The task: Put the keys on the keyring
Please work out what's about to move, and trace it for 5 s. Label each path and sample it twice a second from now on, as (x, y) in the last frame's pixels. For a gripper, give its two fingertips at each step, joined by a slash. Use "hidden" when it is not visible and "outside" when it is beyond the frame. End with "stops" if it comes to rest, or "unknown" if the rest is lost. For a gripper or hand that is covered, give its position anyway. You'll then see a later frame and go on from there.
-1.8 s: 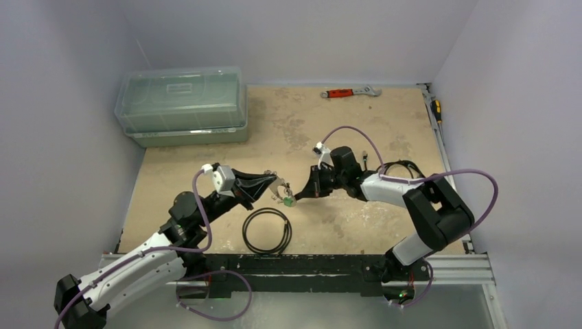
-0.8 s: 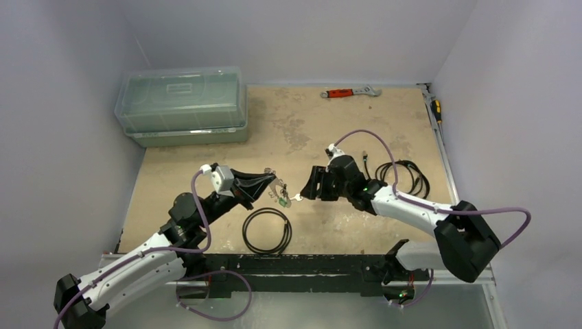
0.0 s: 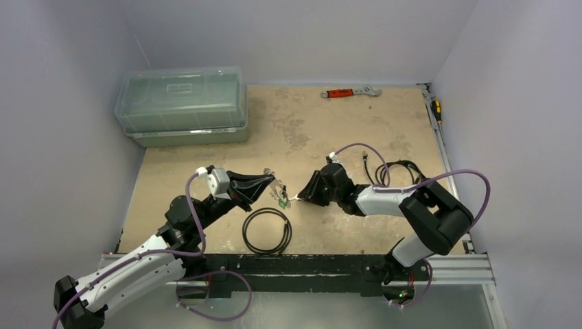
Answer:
large metal keyring with green tag: (278, 189) (279, 191) (279, 191) (282, 199) (291, 211) (297, 205) (298, 204) (299, 204) (299, 200) stops
silver key with black head: (301, 195) (301, 195) (301, 195) (311, 169) (316, 163) (309, 193) (304, 201) (302, 201) (301, 196) (300, 191) (299, 189)
robot's left gripper: (273, 174)/(273, 175) (273, 176)/(274, 177) (274, 176)/(274, 177) (277, 182)/(277, 183) (286, 201)/(286, 203) (291, 196)/(292, 197) (293, 195)/(294, 196) (295, 193)/(296, 195) (295, 189)/(296, 191) stops
robot's right gripper: (299, 195)/(304, 197) (302, 193)/(304, 194) (304, 192)/(304, 192) (316, 162)/(316, 162) (317, 156)/(317, 156) (312, 185)/(312, 185) (306, 195)/(306, 195) (302, 195)/(302, 195) (301, 188)/(301, 188) (300, 184)/(300, 184) (300, 181)/(300, 181)

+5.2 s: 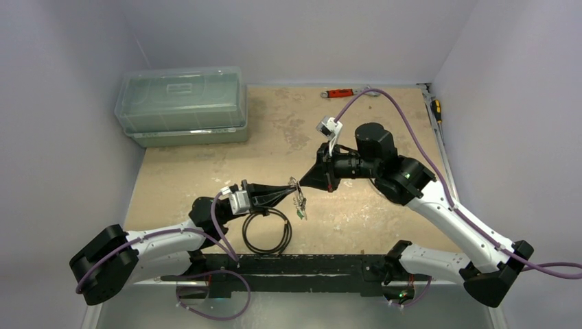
silver key with black head: (299, 188) (298, 183) (296, 183) (296, 184) (296, 185) (294, 186) (289, 188) (287, 189) (288, 190) (289, 191) (283, 198)
robot's right gripper: (300, 181)/(300, 181) (300, 183)/(300, 183) (299, 183)/(299, 183) (299, 182)/(299, 182) (298, 181)/(298, 181) (294, 182)/(294, 182) (284, 191)/(286, 187) (278, 200)/(281, 189) (280, 193)/(286, 176) (302, 179)/(308, 165) (293, 183)/(296, 171)

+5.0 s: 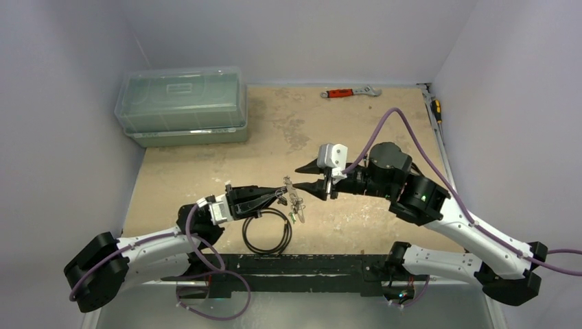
large metal keyring with green tag: (294, 199) (296, 199) (294, 199) (293, 198) (291, 195) (292, 200) (293, 207) (295, 214) (297, 207) (301, 198) (299, 196)
silver key with black head: (283, 199) (283, 199) (283, 198) (282, 198) (281, 197) (282, 200) (283, 205) (283, 209) (287, 201) (292, 190) (292, 185)
robot's left gripper: (286, 188)/(286, 189) (285, 188)/(286, 190) (286, 189)/(286, 190) (286, 187)/(286, 189) (285, 186)/(285, 188) (285, 187)/(286, 188) (287, 194)/(287, 195) (289, 202)/(289, 204) (285, 193)/(286, 205) (275, 180)/(280, 198) (285, 175)/(289, 187)
robot's right gripper: (293, 183)/(295, 171) (287, 191)/(288, 181) (285, 188)/(285, 180) (284, 188)/(285, 179) (283, 189)/(283, 179) (283, 188)/(283, 181) (283, 190)/(283, 188) (282, 198)/(282, 198) (285, 188)/(285, 188) (292, 179)/(292, 179) (292, 172)/(292, 172)

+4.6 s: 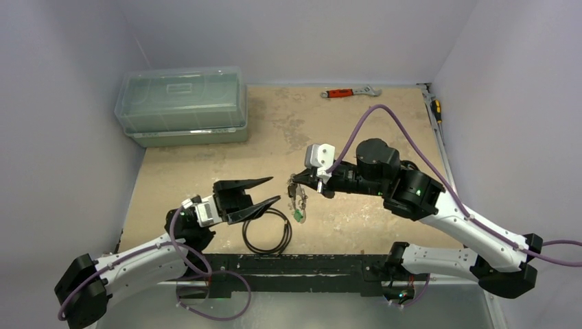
large metal keyring with green tag: (297, 197) (299, 196) (300, 193) (297, 188) (300, 185) (299, 185) (304, 191) (304, 192) (301, 194) (299, 194) (299, 188)
silver key with black head: (291, 189) (293, 184) (294, 180) stops
robot's left gripper: (273, 178)/(279, 196) (287, 174)/(291, 185) (290, 171)/(295, 182) (295, 179)/(296, 180) (290, 174)/(294, 184) (285, 166)/(291, 183) (296, 168)/(298, 175) (296, 167)/(300, 180) (298, 170)/(299, 176) (298, 173)/(298, 175) (294, 169)/(294, 170)
robot's right gripper: (293, 177)/(293, 177) (291, 172)/(291, 172) (294, 171)/(294, 171) (296, 170)/(296, 170) (299, 169)/(299, 169) (298, 170)/(298, 170) (297, 171)/(297, 171) (296, 173)/(296, 173) (296, 173)/(296, 173) (297, 175)/(297, 175) (298, 177)/(304, 159)

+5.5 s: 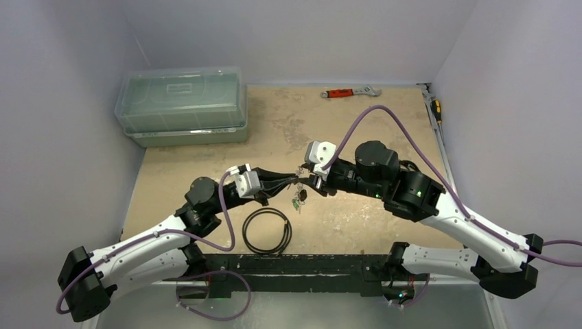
large metal keyring with green tag: (299, 189) (300, 191) (302, 195) (305, 200) (305, 204) (304, 209) (304, 211) (304, 212) (308, 206) (314, 207) (313, 204)
silver key with black head: (295, 180) (296, 184) (298, 188) (300, 193) (301, 196) (301, 201) (301, 205) (301, 207) (307, 201) (310, 197) (309, 194)
robot's left gripper: (297, 175)/(297, 176) (298, 178)/(299, 179) (302, 184)/(302, 185) (304, 187)/(304, 188) (306, 193)/(306, 195) (304, 195)/(304, 197) (305, 198)/(305, 200) (305, 200)/(305, 202) (303, 191)/(304, 202) (308, 183)/(309, 201) (310, 183)/(311, 196)
robot's right gripper: (298, 178)/(301, 166) (298, 181)/(302, 169) (302, 184)/(304, 173) (307, 191)/(308, 182) (306, 194)/(307, 182) (305, 197)/(306, 186) (305, 198)/(305, 192) (305, 200)/(305, 200) (314, 191)/(314, 191) stops

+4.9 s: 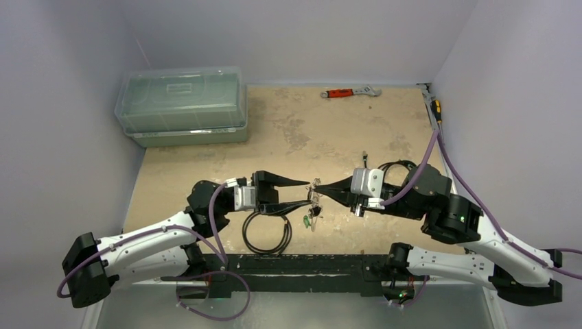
large metal keyring with green tag: (314, 205) (312, 199) (310, 194) (312, 194) (315, 204) (311, 207) (304, 209) (305, 216) (303, 214) (302, 215) (293, 217)
silver key with black head: (310, 195) (306, 190) (307, 185) (307, 185) (310, 193) (308, 198) (306, 203) (299, 204) stops
robot's left gripper: (310, 184)/(311, 200) (311, 180)/(311, 181) (311, 180)/(311, 181) (311, 176)/(315, 190) (293, 166)/(299, 186) (302, 187)/(302, 199) (290, 191)/(292, 211) (300, 195)/(302, 208) (301, 196)/(302, 206) (302, 199)/(303, 203) (298, 200)/(298, 204)
robot's right gripper: (314, 187)/(314, 187) (314, 182)/(314, 182) (314, 176)/(314, 176) (312, 172)/(312, 172) (314, 184)/(314, 184) (300, 201)/(300, 201) (306, 197)/(306, 197) (301, 198)/(301, 198) (298, 202)/(298, 202) stops

